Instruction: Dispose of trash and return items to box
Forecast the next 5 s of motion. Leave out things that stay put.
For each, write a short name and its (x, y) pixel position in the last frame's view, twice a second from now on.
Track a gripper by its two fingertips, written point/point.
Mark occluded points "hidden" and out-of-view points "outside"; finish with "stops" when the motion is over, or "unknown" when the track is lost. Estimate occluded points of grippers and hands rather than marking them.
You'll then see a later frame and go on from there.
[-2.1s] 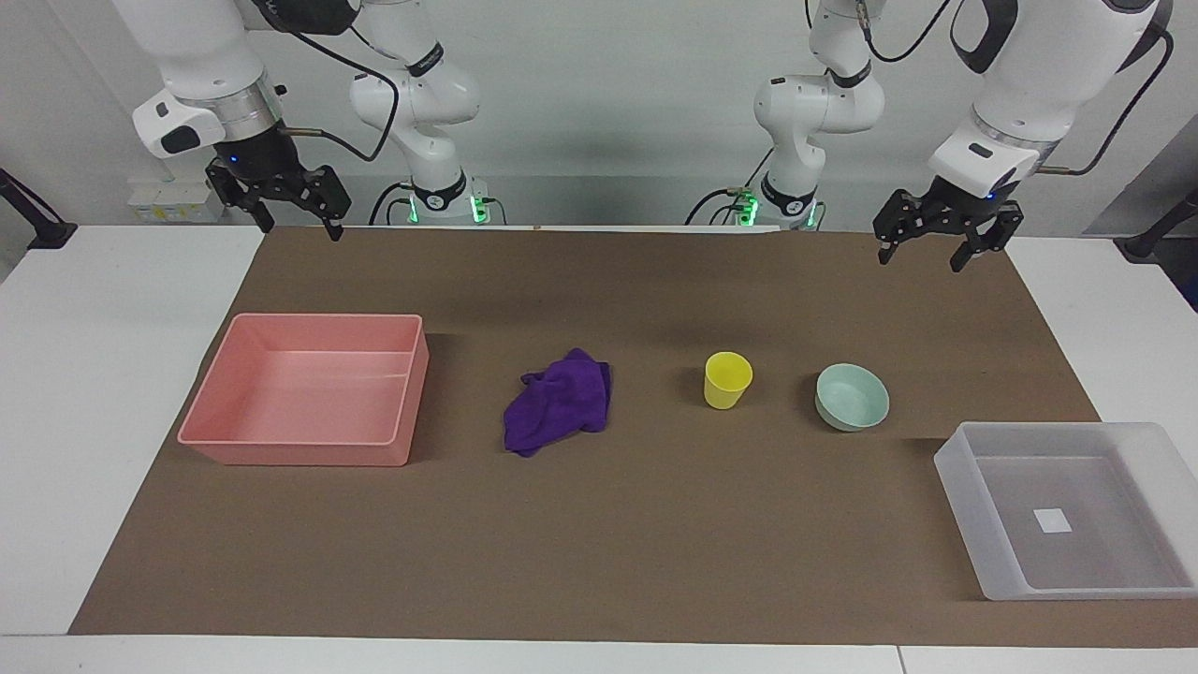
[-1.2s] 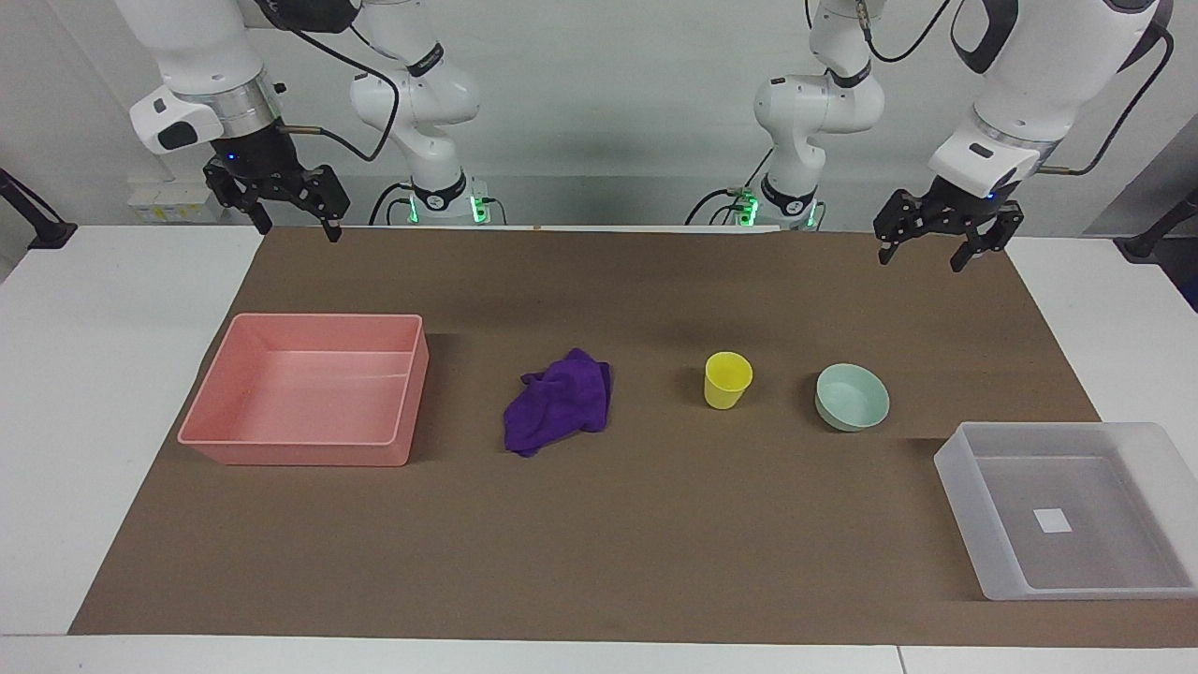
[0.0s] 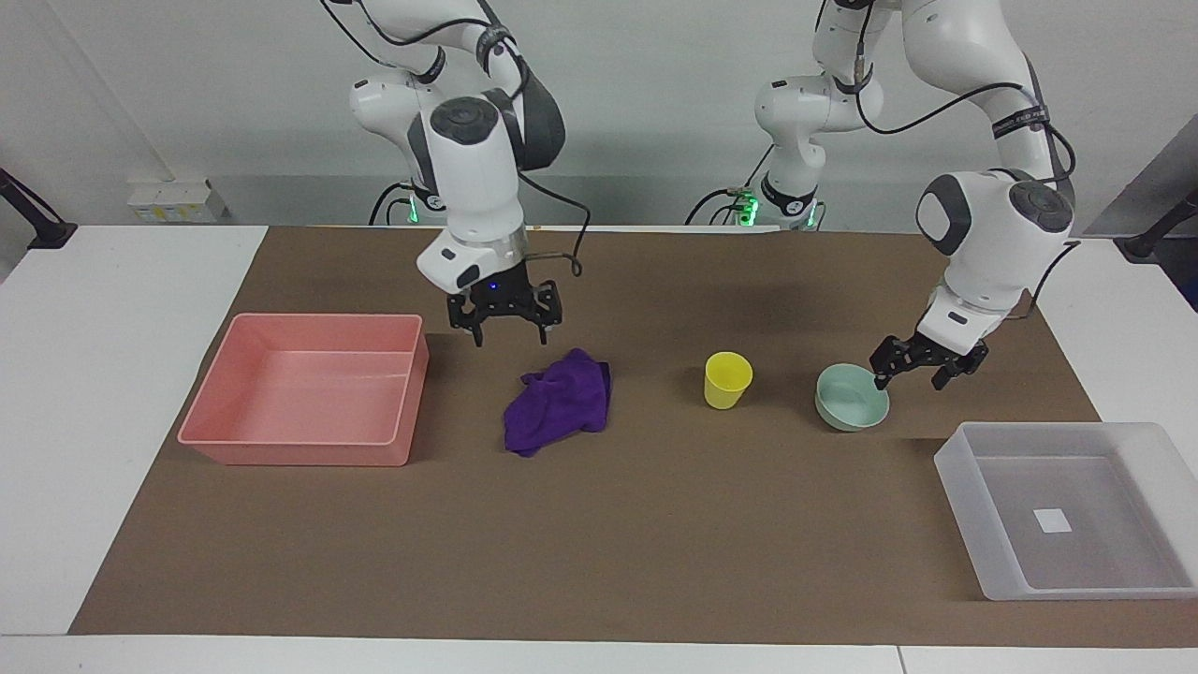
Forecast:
purple cloth: (558, 403) (558, 403) (557, 404) (552, 403) (536, 390) (466, 363) (351, 358) (313, 373) (321, 392) (329, 403) (329, 403)
mint green bowl: (852, 397) (852, 397) (854, 400) (873, 396) (902, 387) (929, 381) (973, 373) (1027, 390) (1077, 444) (1105, 506) (1108, 513)
robot's left gripper: (877, 391)/(929, 390) (859, 406)/(906, 404) (871, 411)/(880, 410) (899, 398)/(901, 398) (941, 387)/(943, 387) (961, 384)/(962, 384) (1013, 368)/(1014, 368) (1060, 382)/(1062, 382) (1131, 465)/(1132, 465) (1137, 501)/(1139, 501) (1136, 511)/(1137, 510)
robot's right gripper: (502, 361)/(559, 358) (537, 397)/(588, 392) (536, 401)/(582, 394) (546, 394)/(554, 394) (521, 366)/(527, 366) (456, 337)/(463, 337) (327, 333)/(334, 334) (287, 356)/(293, 357) (314, 388)/(319, 389) (309, 386)/(346, 392) (325, 350)/(381, 359)

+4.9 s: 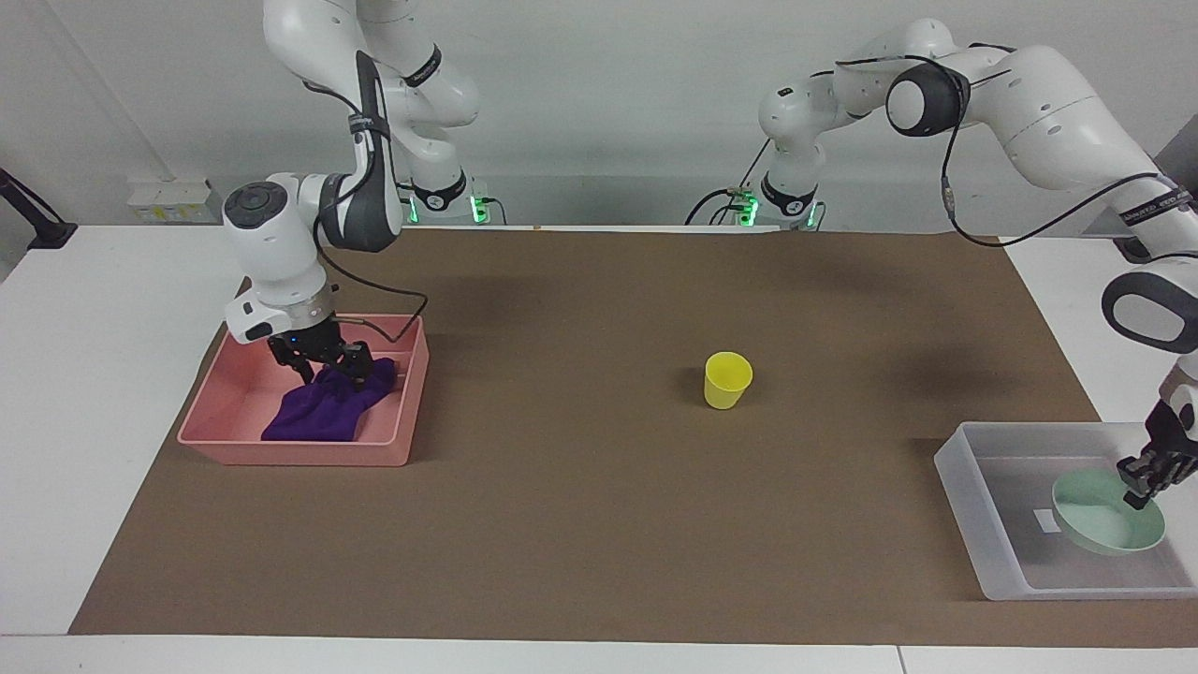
mint green bowl: (1108, 511) (1106, 520) (1104, 520) (1104, 520) (1106, 520) (1093, 530) (1075, 533) stops
robot's left gripper: (1136, 509)/(1138, 508) (1136, 511)/(1138, 511) (1135, 512)/(1137, 511) (1134, 512)/(1135, 511) (1139, 513)/(1140, 512) (1125, 524)/(1127, 523) (1102, 526)/(1114, 522) (1073, 494)/(1131, 489) (899, 417)/(958, 421) (762, 391)/(817, 395) (732, 383)/(765, 386)
robot's right gripper: (328, 361)/(383, 370) (294, 296)/(356, 307) (273, 244)/(338, 256) (244, 208)/(309, 218) (248, 211)/(315, 217) stops

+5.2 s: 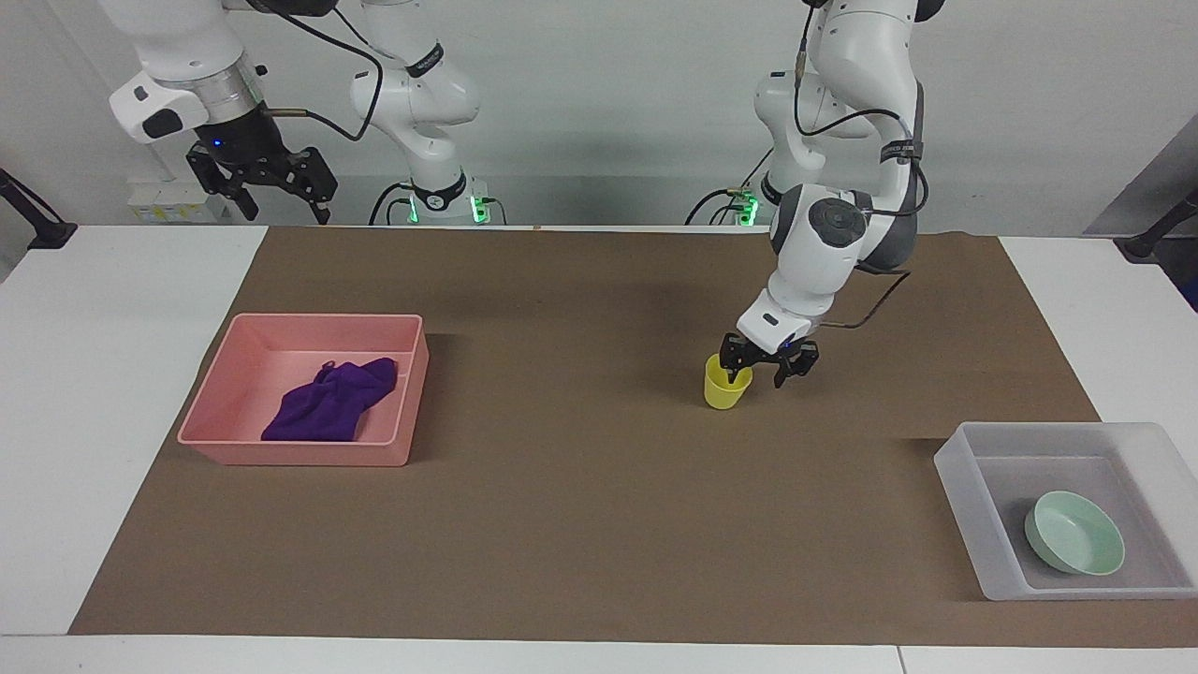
yellow cup: (726, 380) (752, 389) (896, 391) (981, 394) (1027, 433) (1078, 484) (1077, 491) stops
robot's left gripper: (735, 385)/(751, 387) (783, 392)/(785, 392) (949, 387)/(951, 387) (1085, 408)/(1087, 408) (1119, 464)/(1121, 464) (1107, 487)/(1109, 487) (1103, 486)/(1105, 486) (1096, 489)/(1122, 484) (1045, 443)/(1111, 443) (947, 376)/(1016, 380) (921, 340)/(989, 343)

